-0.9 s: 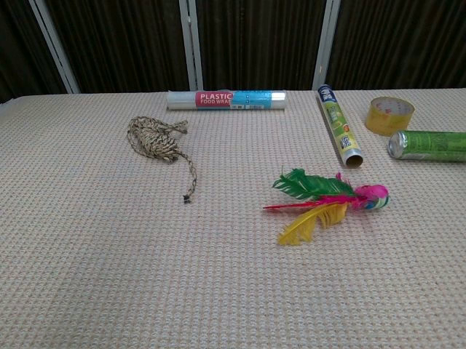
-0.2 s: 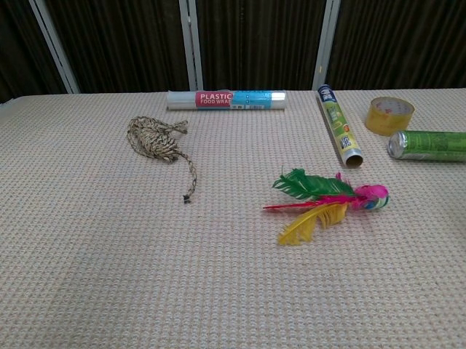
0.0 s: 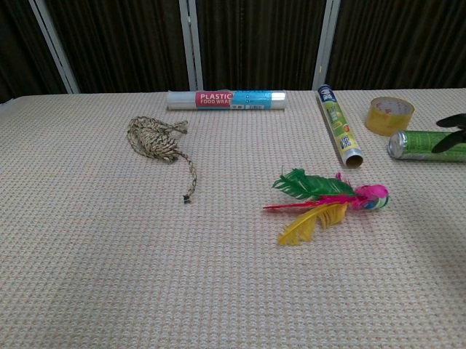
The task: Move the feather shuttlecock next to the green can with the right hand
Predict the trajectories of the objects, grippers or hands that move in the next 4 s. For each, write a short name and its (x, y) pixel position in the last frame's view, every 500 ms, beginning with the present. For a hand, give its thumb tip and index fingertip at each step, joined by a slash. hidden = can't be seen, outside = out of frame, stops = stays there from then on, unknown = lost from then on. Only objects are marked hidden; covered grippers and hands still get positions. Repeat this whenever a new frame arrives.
colourful feather shuttlecock: (331, 201) (331, 201) (331, 201) (339, 196) (378, 154) (425, 145) (429, 150) stops
right robot hand: (465, 214)/(432, 151) (397, 224)/(349, 160) (347, 231)/(309, 172) (324, 214)/(320, 190) (375, 172)/(376, 157) (429, 164)/(430, 149) (455, 164)/(453, 145) outside outside

